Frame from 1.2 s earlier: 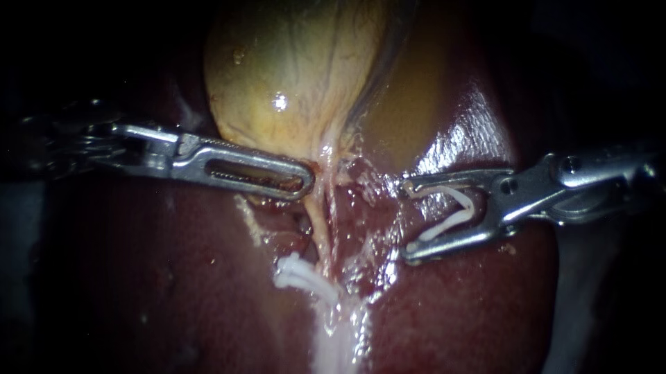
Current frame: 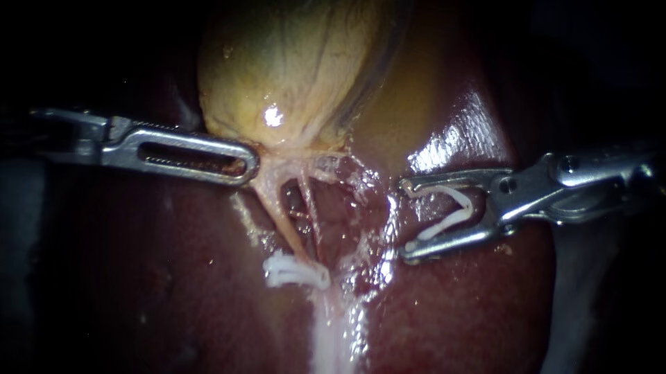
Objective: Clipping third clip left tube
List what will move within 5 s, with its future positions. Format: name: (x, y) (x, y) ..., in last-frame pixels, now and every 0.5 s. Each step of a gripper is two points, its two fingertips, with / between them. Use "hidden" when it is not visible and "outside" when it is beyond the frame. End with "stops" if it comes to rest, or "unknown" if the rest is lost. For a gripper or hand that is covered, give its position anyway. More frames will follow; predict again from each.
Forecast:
white surgical clip: (439, 211) (415, 215) (391, 220) (367, 222) (341, 224) (315, 226) (292, 232) (280, 231) (275, 225) (270, 218) (266, 215)
right gripper: (400, 184)/(399, 256) (377, 190)/(371, 257) (354, 197)/(344, 259) (331, 200)/(318, 260) (310, 201)/(293, 262) (288, 202)/(268, 263) (273, 208)/(248, 268) (261, 209)/(236, 266) (253, 206)/(230, 258) (245, 204)/(225, 250) (235, 207)/(223, 235)

